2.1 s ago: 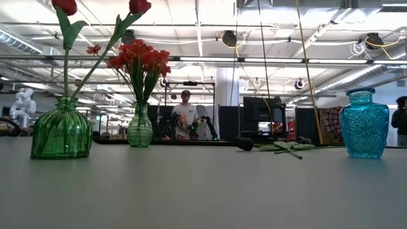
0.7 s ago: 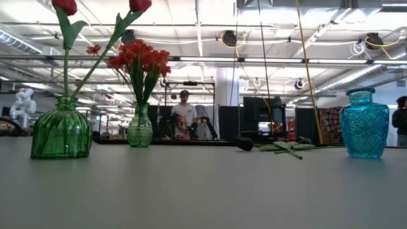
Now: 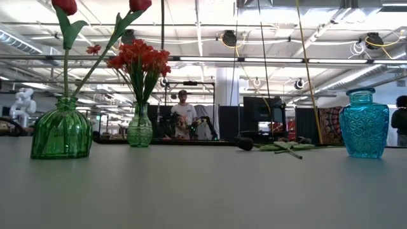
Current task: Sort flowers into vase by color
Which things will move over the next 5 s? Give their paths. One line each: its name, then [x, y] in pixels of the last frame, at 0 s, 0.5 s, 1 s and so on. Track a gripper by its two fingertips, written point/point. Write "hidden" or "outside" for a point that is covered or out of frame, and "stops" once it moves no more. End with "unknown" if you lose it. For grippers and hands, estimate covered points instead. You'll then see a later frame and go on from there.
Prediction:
dark tulip with broad green leaves: [163, 19] [167, 24] [166, 24] [164, 24] [164, 25] hidden [38, 10] [60, 25] [77, 34] [76, 34] [75, 35]

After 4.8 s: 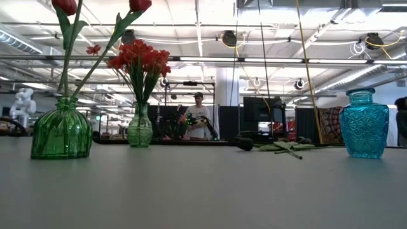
dark tulip with broad green leaves: [73, 34] [77, 37] [81, 36] [85, 36] [83, 36] [78, 37] [76, 40] [91, 42] stops
robot's right gripper: outside outside outside outside outside outside outside outside outside outside [225, 31]/[228, 31]

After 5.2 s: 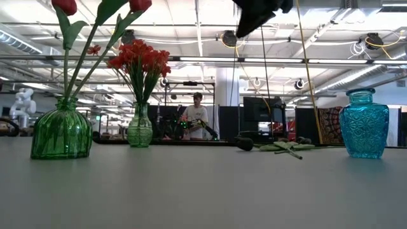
robot's left gripper: outside [164, 9]/[164, 5] [173, 24]/[173, 20] outside outside stops
robot's right gripper: [238, 37]/[240, 36] [273, 35]/[276, 34] [275, 38]/[278, 38] [294, 47]/[297, 46] [293, 42]/[294, 44] [291, 48]/[293, 51] [293, 65]/[296, 68] [284, 77]/[288, 78] [288, 107]/[292, 107] [284, 118]/[289, 118] [281, 123]/[286, 123]

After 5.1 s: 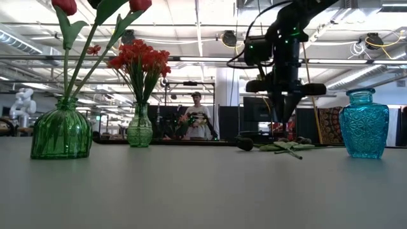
black tulip with green stem: [286, 147] [286, 147] [286, 147] [286, 147] [285, 147] [285, 146] [285, 144] [277, 107] [286, 68] [296, 29] [312, 19]
robot's right gripper: [280, 123]/[285, 123] [285, 137]/[290, 137] [284, 145]/[289, 145] [286, 147]/[291, 148] [282, 151]/[287, 152] [284, 151]/[285, 151] [282, 146]/[283, 146] [274, 111]/[274, 111] [273, 65]/[273, 65] [293, 33]/[293, 33] [308, 15]/[308, 15]

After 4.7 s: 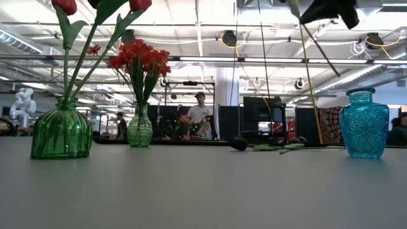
black tulip with green stem: [303, 23] [317, 17] [321, 34] [326, 33] [333, 35] [337, 48] [336, 48] [340, 50] stops
robot's right gripper: [299, 24]/[299, 24] [312, 16]/[312, 16] [317, 34]/[317, 34] [322, 45]/[322, 45] [333, 35]/[333, 35] [335, 47]/[335, 47] [335, 47]/[335, 47] [335, 41]/[335, 47] outside/[333, 11] outside outside

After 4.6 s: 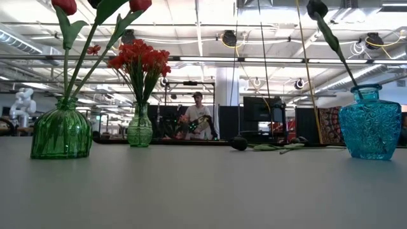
robot's right gripper: outside outside outside outside outside [324, 5]/[327, 7] [326, 28]/[327, 30] [318, 61]/[317, 60] [318, 80]/[318, 80] [306, 105]/[306, 106] [293, 118]/[292, 119]

